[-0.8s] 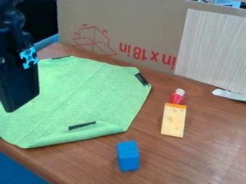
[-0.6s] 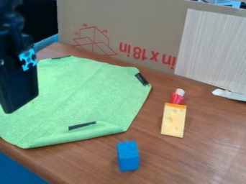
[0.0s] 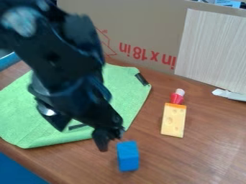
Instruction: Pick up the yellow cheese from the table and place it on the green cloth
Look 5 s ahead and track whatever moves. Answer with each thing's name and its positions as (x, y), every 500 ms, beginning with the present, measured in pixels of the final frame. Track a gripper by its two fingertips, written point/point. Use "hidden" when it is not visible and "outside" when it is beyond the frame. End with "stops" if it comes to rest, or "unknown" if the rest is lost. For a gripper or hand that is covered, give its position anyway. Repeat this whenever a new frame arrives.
yellow cheese wedge: (174, 120) (174, 120) (174, 120) (174, 120) (172, 120) (169, 119) (165, 119) (156, 116) (121, 107) (89, 102) (71, 104)
black robot gripper: (61, 130)/(103, 150) (95, 120)/(134, 129) (120, 109)/(157, 113) (140, 112)/(176, 115) (152, 115)/(186, 117) (151, 116)/(182, 118) (149, 117)/(179, 119) (142, 117)/(169, 118) (108, 108)/(135, 109) (77, 103)/(102, 104) (60, 104)/(85, 106)

